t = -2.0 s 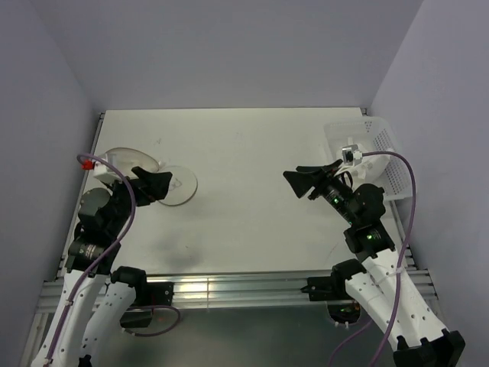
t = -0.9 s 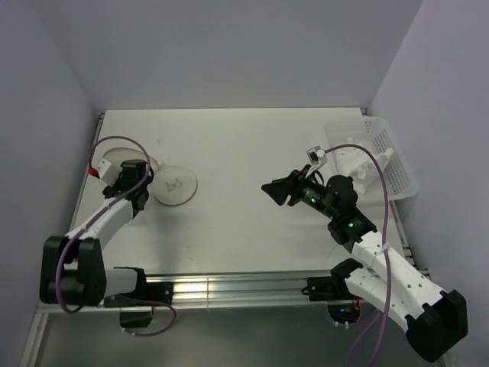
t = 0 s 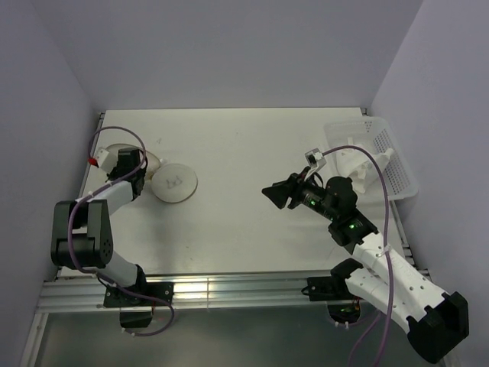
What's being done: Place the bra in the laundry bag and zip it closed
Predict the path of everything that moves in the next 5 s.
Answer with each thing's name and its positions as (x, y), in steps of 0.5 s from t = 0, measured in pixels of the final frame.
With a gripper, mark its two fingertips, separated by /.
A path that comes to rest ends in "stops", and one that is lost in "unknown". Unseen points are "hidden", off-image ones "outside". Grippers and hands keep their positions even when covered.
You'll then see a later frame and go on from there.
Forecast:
white bra: (361, 165) (361, 165) (361, 165) (361, 165) (361, 165) (361, 165) (357, 157) (333, 131) (289, 183) (292, 190) (292, 189)
round mesh laundry bag: (144, 174) (147, 174) (173, 176) (187, 187) stops
robot's left gripper: (132, 177)/(135, 172) (127, 175)/(127, 175) (161, 182)/(161, 182) (175, 202)/(187, 189) (188, 194)/(202, 190) (195, 201)/(210, 200) (197, 203)/(211, 201) (198, 203)/(214, 201) (206, 199)/(222, 196) (218, 196)/(232, 193) (208, 189)/(222, 188)
robot's right gripper: (262, 189)/(272, 185) (263, 189)/(273, 184) (264, 188)/(274, 185) (288, 168)/(294, 169) (364, 162)/(379, 176) (359, 174)/(368, 181) (372, 161)/(372, 161) (346, 98)/(346, 98) (281, 199)/(301, 200) (282, 165)/(299, 165) (274, 167)/(288, 168)

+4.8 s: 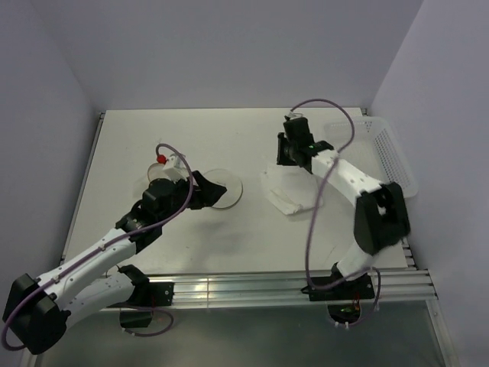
white bra: (292, 189) (292, 189) (292, 189) (291, 189) (285, 185) (272, 180) (286, 193) (285, 186) stops
robot's left gripper: (211, 190)/(225, 188) (207, 196)/(221, 195) (205, 196)/(219, 195) (200, 197)/(213, 197) (201, 198)/(214, 197) (205, 187)/(218, 187) (210, 186)/(223, 185) (217, 190)/(230, 188) (225, 189)/(239, 187) (271, 209)/(282, 216) (290, 221)/(302, 235)
robot's right gripper: (279, 160)/(285, 160) (275, 157)/(288, 158) (279, 162)/(286, 163) (279, 166)/(279, 166) (285, 151)/(285, 151) (290, 151)/(290, 151) (296, 126)/(296, 126) (275, 126)/(275, 126) (271, 133)/(291, 138) (308, 186)/(314, 189) (345, 162)/(352, 165)

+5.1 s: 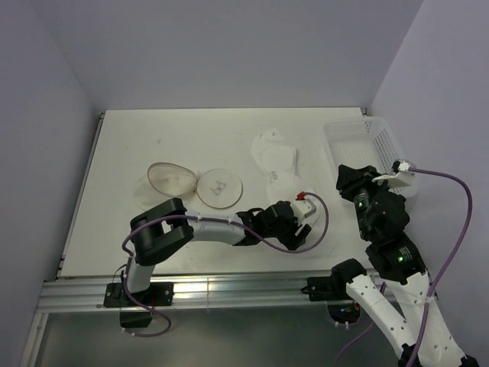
white bra: (285, 184) (285, 184) (285, 184) (285, 184) (282, 179) (287, 210) (283, 228) (270, 196) stops
robot's left gripper: (293, 227)/(304, 242) (292, 223)/(303, 237) (286, 220)/(300, 238) (289, 223)/(301, 240) (288, 225)/(288, 225) (305, 175)/(305, 175) (287, 159)/(287, 159) (271, 143)/(271, 143) (253, 133)/(266, 136) (235, 130)/(251, 130) (238, 190)/(250, 191)
robot's right gripper: (341, 165)/(347, 168) (332, 168)/(338, 170) (329, 169)/(334, 171) (328, 170)/(334, 171) (327, 170)/(333, 172) (334, 168)/(339, 169) (331, 167)/(337, 169) (311, 166)/(317, 168) (297, 166)/(305, 168) (280, 143)/(291, 146) (273, 134)/(290, 140)

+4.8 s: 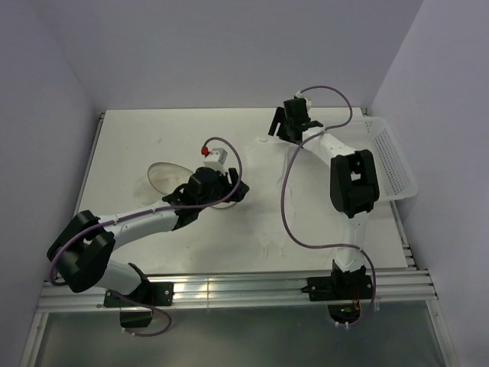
white bra: (270, 193) (270, 193) (270, 197) (272, 192) (274, 190) (274, 191) (275, 198) (279, 209) (283, 212) (282, 215) (279, 223)
robot's left gripper: (233, 186)/(247, 187) (248, 199)/(249, 199) (250, 206)/(250, 206) (233, 168)/(247, 165) (241, 146)/(254, 140) (256, 140)/(256, 140) (262, 156)/(262, 156) (272, 186)/(272, 186) (265, 215)/(276, 226) (252, 208)/(268, 213) (245, 211)/(262, 211)
robot's right gripper: (272, 133)/(290, 138) (272, 139)/(289, 146) (280, 147)/(280, 147) (275, 132)/(275, 132) (274, 135)/(274, 135) (274, 140)/(274, 140) (273, 144)/(286, 147) (287, 155)/(296, 159) (287, 176)/(304, 182) (280, 184)/(300, 191) (275, 183)/(293, 190)

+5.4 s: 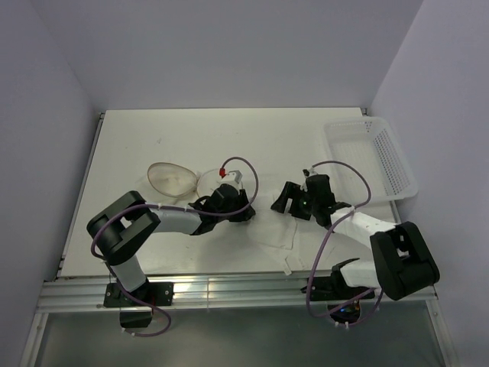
white bra: (276, 232) (273, 233) (270, 235) (267, 236) (267, 235) (265, 222) (255, 194) (243, 175) (229, 162) (224, 142) (233, 135)
round mesh laundry bag: (187, 187) (187, 187) (187, 187) (187, 187) (187, 187) (187, 187) (187, 187) (188, 186) (195, 186) (210, 188) (226, 190)
robot's left gripper: (248, 212)/(254, 212) (252, 212)/(252, 212) (252, 213)/(252, 213) (252, 213)/(252, 213) (252, 213)/(252, 213) (238, 186)/(256, 188) (151, 155)/(165, 147) (142, 173)/(154, 168) (164, 167)/(164, 167) (192, 173)/(192, 173) (211, 157)/(211, 157)
robot's right gripper: (272, 207)/(289, 212) (272, 200)/(291, 206) (264, 209)/(277, 213) (262, 207)/(275, 211) (262, 214)/(272, 217) (265, 190)/(265, 190) (266, 167)/(267, 167) (242, 165)/(242, 165) (227, 153)/(228, 153) (223, 131)/(224, 132) (247, 120)/(247, 120)

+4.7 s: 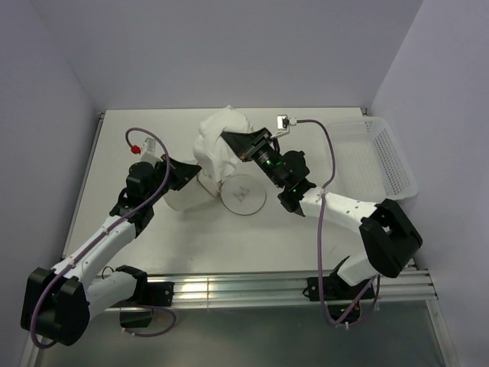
white bra: (222, 141) (241, 130) (230, 171) (221, 186) (212, 193) (230, 189) (235, 201) (227, 212) stops
round mesh laundry bag: (214, 190) (235, 190) (228, 194) (222, 199) (216, 197) (226, 190) (230, 200) (226, 210) (222, 205) stops
robot's left gripper: (200, 167)/(200, 167) (209, 171)/(209, 171) (201, 176)/(201, 176) (198, 177)/(198, 177) (203, 180)/(203, 180) (233, 178)/(233, 178) (237, 195)/(237, 195) (224, 195)/(224, 195) (221, 200)/(221, 200) (221, 207)/(221, 207) (221, 208)/(222, 208)
robot's right gripper: (223, 133)/(223, 133) (244, 124)/(244, 124) (227, 167)/(228, 166) (213, 185)/(213, 185) (199, 190)/(200, 190) (214, 190)/(215, 190) (229, 204)/(230, 204) (210, 194)/(219, 195) (222, 194)/(241, 196) (254, 189)/(275, 194) (258, 202)/(275, 205)

